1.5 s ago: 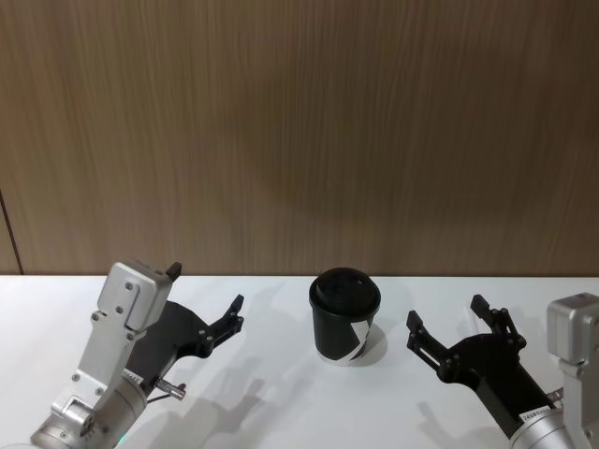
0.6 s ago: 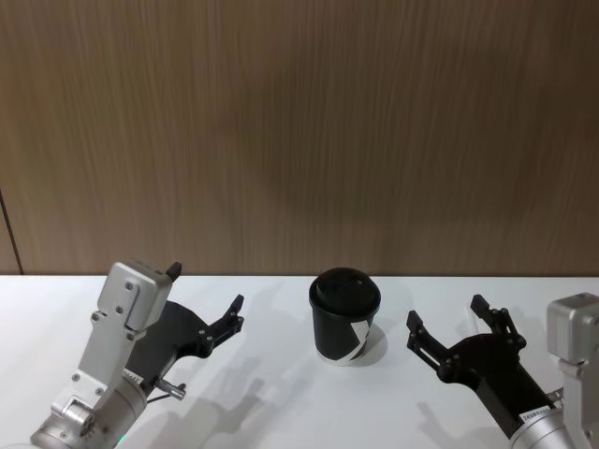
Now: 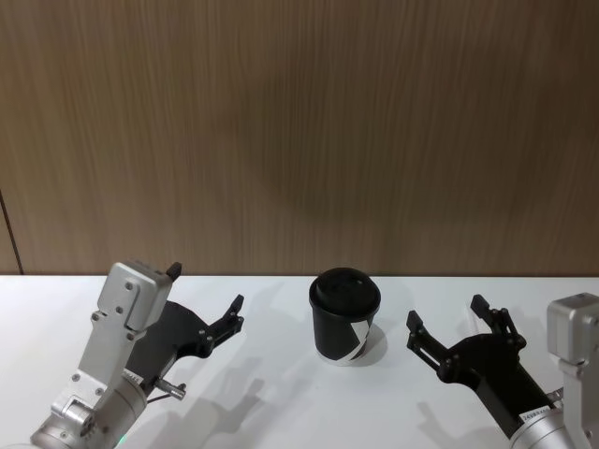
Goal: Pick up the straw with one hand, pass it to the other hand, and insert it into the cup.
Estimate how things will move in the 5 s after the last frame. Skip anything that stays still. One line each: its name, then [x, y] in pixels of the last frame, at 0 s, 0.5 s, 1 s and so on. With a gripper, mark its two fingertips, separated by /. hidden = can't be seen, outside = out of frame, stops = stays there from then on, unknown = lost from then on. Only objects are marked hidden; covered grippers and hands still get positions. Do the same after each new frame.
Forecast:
robot's right gripper: [415, 315]/[477, 298] [429, 312]/[493, 296] [484, 317]/[550, 304] [499, 340]/[564, 325] [494, 361]/[557, 346] [485, 381]/[545, 366] [476, 392]/[534, 378] [469, 392]/[527, 381] [464, 394]/[521, 386] [462, 399]/[519, 390] [463, 407]/[520, 397]

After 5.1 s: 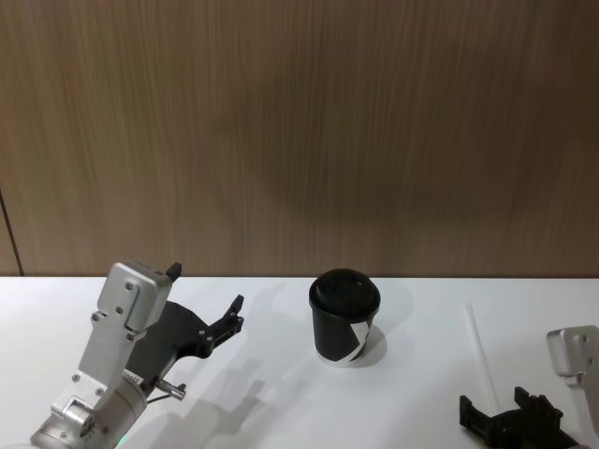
white straw: [484, 363] [484, 363] [484, 363] [484, 363] [484, 363] [484, 363] [484, 363] [483, 363] [477, 363] [471, 362] [486, 353]
robot's right gripper: [465, 407]/[519, 398] [469, 409]/[516, 402] [472, 411]/[513, 404] [474, 412]/[511, 406] [477, 412]/[508, 407] [480, 412]/[505, 408] [483, 412]/[503, 409] [486, 412]/[500, 409] [489, 412]/[499, 410] [493, 411]/[497, 411] [508, 402]/[510, 402]

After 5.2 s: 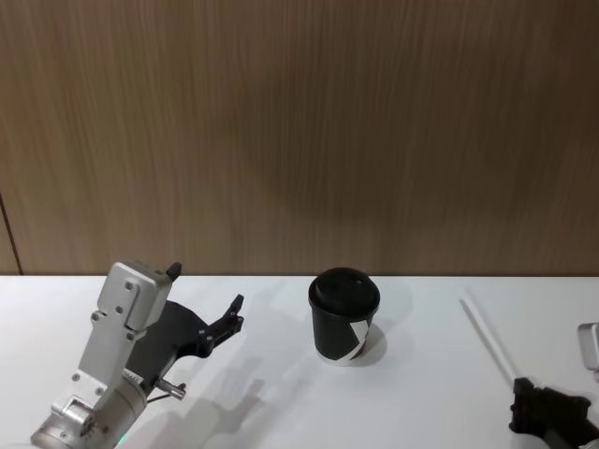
white straw: [499, 345] [502, 290] [488, 256] [452, 245] [403, 243] [377, 245] [374, 245] [370, 245] stops
robot's left gripper: [179, 265]/[239, 297] [179, 265]/[239, 297] [179, 265]/[239, 297] [179, 265]/[239, 297] [179, 265]/[239, 297] [179, 265]/[239, 297] [180, 262]/[239, 295] [190, 244]/[249, 279] [215, 222]/[268, 257] [243, 213]/[288, 240] [261, 209]/[299, 227]
robot's right gripper: [521, 383]/[523, 382] [540, 330]/[542, 329] [533, 304]/[535, 303] [507, 296]/[509, 295] [468, 298]/[469, 296] [449, 299]/[451, 297] [444, 300]/[445, 299] stops

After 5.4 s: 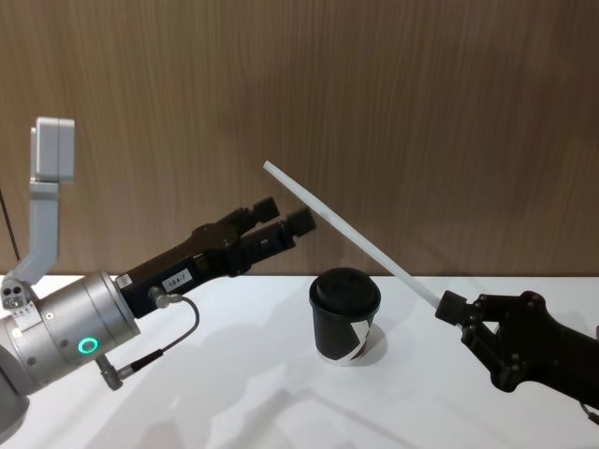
white straw: [367, 245] [367, 245] [367, 245] [367, 245] [367, 245] [365, 246] [358, 247] [350, 241] [342, 238] [339, 236] [359, 230]
black lidded cup: [343, 315] [343, 315] [343, 315] [343, 315] [343, 315] [343, 315] [343, 315] [343, 315] [343, 315] [344, 312] [345, 301]
robot's left gripper: [275, 202]/[310, 214] [291, 197]/[324, 204] [301, 196]/[333, 200] [310, 193]/[334, 196] [315, 195]/[323, 196] [316, 197]/[318, 197] [316, 197]/[317, 197] [320, 198]/[321, 198] [327, 198]/[329, 198] [331, 201]/[333, 202] [356, 195]/[358, 197]
robot's right gripper: [442, 301]/[443, 299] [442, 301]/[443, 299] [442, 301]/[443, 299] [442, 301]/[443, 299] [442, 301]/[443, 299] [442, 301]/[443, 298] [430, 310]/[443, 284] [423, 324]/[450, 272] stops

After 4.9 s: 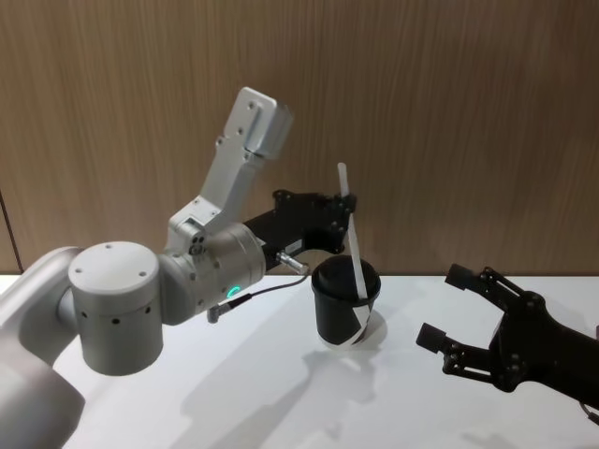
white straw: [353, 231] [383, 224] [379, 206] [376, 192] [375, 191] [369, 194] [364, 198] [361, 201] [360, 206] [358, 210] [359, 224]
robot's left gripper: [350, 196]/[352, 198] [381, 190]/[383, 192] [384, 172]/[387, 174] [376, 159]/[379, 160] [377, 161]/[380, 162] [371, 164]/[374, 166] [366, 168]/[369, 170] [364, 171]/[366, 172] [363, 176]/[365, 178] [362, 180]/[364, 182] [366, 186]/[372, 190]

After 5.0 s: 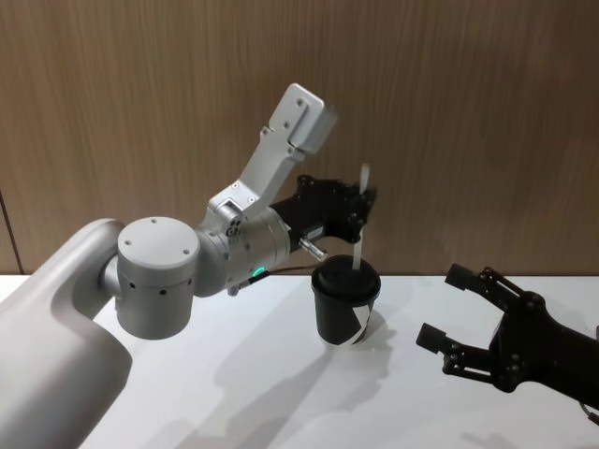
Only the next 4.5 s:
white straw: [359, 224] [364, 236] [368, 248] stops
robot's left gripper: [366, 186]/[372, 190] [361, 181]/[388, 200] [342, 178]/[391, 214] [308, 187]/[360, 222] [280, 176]/[337, 209] [269, 161]/[331, 191] [263, 157]/[327, 186] stops
robot's right gripper: [423, 328]/[452, 270] [423, 328]/[452, 270] [422, 311]/[453, 256] [423, 218]/[465, 183] [408, 195]/[457, 168] [382, 224]/[433, 195] [369, 226]/[422, 200] [365, 226]/[419, 200] stops

